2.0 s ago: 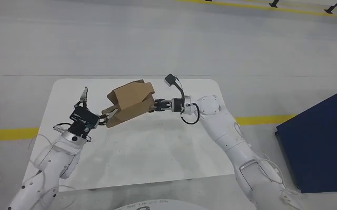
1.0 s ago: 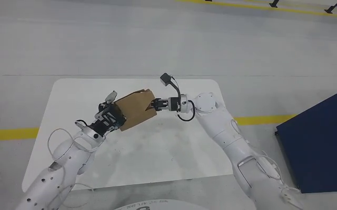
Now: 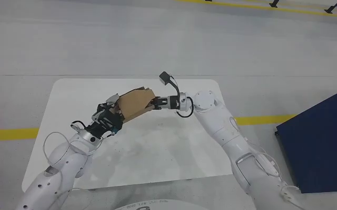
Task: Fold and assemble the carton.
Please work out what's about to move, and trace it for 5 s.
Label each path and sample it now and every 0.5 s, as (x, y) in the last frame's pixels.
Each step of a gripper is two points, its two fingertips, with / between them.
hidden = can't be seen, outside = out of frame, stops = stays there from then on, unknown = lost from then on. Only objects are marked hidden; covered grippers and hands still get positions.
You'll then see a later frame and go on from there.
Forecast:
left gripper: (118, 94)/(129, 107) (123, 99)/(125, 102) (118, 95)/(128, 105) (107, 89)/(132, 112) (103, 89)/(128, 113) (107, 92)/(126, 115) (104, 94)/(122, 113) (81, 99)/(109, 122) (82, 114)/(98, 141) (95, 133)/(88, 142) (104, 127)/(96, 127)

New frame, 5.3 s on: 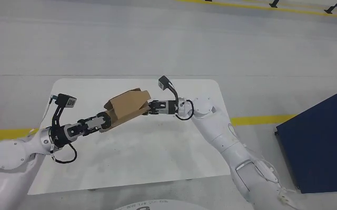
brown cardboard carton: (126, 108) (125, 110) (124, 109) (123, 109) (119, 107) (111, 106) (112, 109) (116, 112) (117, 115) (119, 117) (120, 118)
left gripper: (111, 120)/(105, 119) (115, 116)/(110, 112) (117, 115)/(112, 110) (121, 111)/(120, 109) (118, 109)/(117, 106) (106, 108)/(105, 106) (105, 110)/(104, 108) (109, 113)/(108, 111) (110, 115)/(109, 113) (113, 117)/(112, 115) (115, 118)/(114, 116)
right gripper: (137, 108)/(137, 110) (136, 109)/(137, 111) (135, 108)/(135, 110) (134, 109)/(134, 111) (135, 108)/(137, 111) (143, 104)/(145, 111) (144, 108)/(145, 115) (137, 116)/(140, 122) stops

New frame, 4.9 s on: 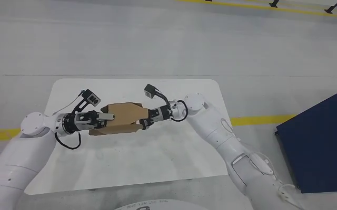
brown cardboard carton: (121, 118) (118, 116) (115, 113) (116, 114) (117, 122) (115, 124) (108, 114) (112, 112) (119, 115) stops
left gripper: (115, 119)/(114, 117) (112, 116)/(111, 114) (110, 113)/(108, 111) (112, 114)/(110, 112) (112, 119)/(111, 117) (111, 117)/(110, 115) (100, 110)/(99, 108) (104, 111)/(103, 109) (114, 115)/(113, 113) stops
right gripper: (136, 117)/(139, 125) (136, 114)/(141, 123) (137, 111)/(142, 121) (139, 109)/(143, 119) (145, 102)/(145, 116) (136, 112)/(139, 124) (141, 111)/(143, 122) (137, 114)/(141, 124) (131, 114)/(137, 124) stops

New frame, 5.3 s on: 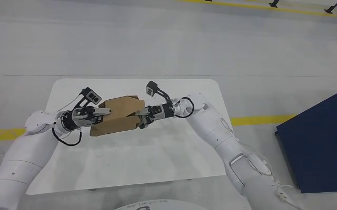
brown cardboard carton: (117, 115) (120, 116) (122, 117) (118, 115) (113, 111) (113, 109) (113, 109) (114, 111) (120, 114) stops
left gripper: (112, 113)/(111, 111) (116, 116)/(115, 113) (120, 118)/(120, 116) (115, 114)/(114, 112) (111, 112)/(110, 110) (111, 112)/(110, 110) (112, 112)/(111, 110) (113, 113)/(112, 111) (118, 115)/(117, 113) (119, 116)/(118, 114) (121, 117)/(120, 115)
right gripper: (134, 113)/(138, 123) (131, 113)/(135, 123) (127, 113)/(132, 123) (133, 109)/(138, 122) (137, 110)/(140, 121) (136, 109)/(140, 120) (136, 107)/(139, 118) (140, 101)/(141, 114) (140, 101)/(141, 115) (138, 104)/(141, 117) (135, 108)/(140, 120)

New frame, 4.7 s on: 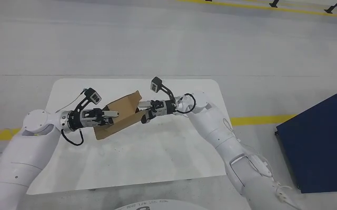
brown cardboard carton: (120, 114) (118, 115) (115, 113) (113, 111) (113, 114) (112, 116) (112, 119) (113, 122) (114, 123) (114, 123) (112, 121)
left gripper: (120, 116)/(118, 114) (120, 117)/(119, 115) (117, 115)/(116, 113) (113, 113)/(112, 110) (115, 116)/(114, 114) (112, 117)/(111, 114) (112, 119)/(111, 117) (113, 122)/(112, 120) (114, 123)/(113, 121) (115, 123)/(114, 121) (112, 121)/(111, 119)
right gripper: (138, 105)/(141, 118) (136, 108)/(140, 120) (137, 108)/(141, 120) (139, 111)/(143, 122) (133, 110)/(138, 121) (132, 109)/(138, 120) (132, 107)/(138, 119) (132, 104)/(138, 119) (133, 109)/(138, 122) (130, 113)/(136, 125) (134, 111)/(138, 123)

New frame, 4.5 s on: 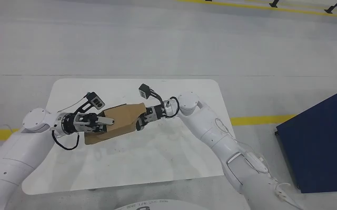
brown cardboard carton: (114, 123) (112, 121) (114, 125) (113, 127) (113, 122) (114, 112) (119, 108) (121, 117) (121, 117) (122, 121) (120, 120)
left gripper: (115, 123)/(114, 121) (112, 121)/(111, 119) (112, 121)/(111, 120) (111, 120)/(111, 118) (110, 113)/(110, 111) (110, 102)/(109, 100) (115, 98)/(114, 97) (120, 108)/(119, 106) (120, 107)/(119, 106) (120, 111)/(120, 110) (118, 110)/(118, 109)
right gripper: (130, 113)/(136, 125) (134, 111)/(138, 123) (137, 111)/(139, 123) (138, 112)/(141, 123) (142, 109)/(141, 121) (156, 97)/(145, 113) (173, 79)/(149, 102) (178, 69)/(150, 95) (178, 69)/(149, 95) (172, 62)/(145, 93) (162, 62)/(140, 94)

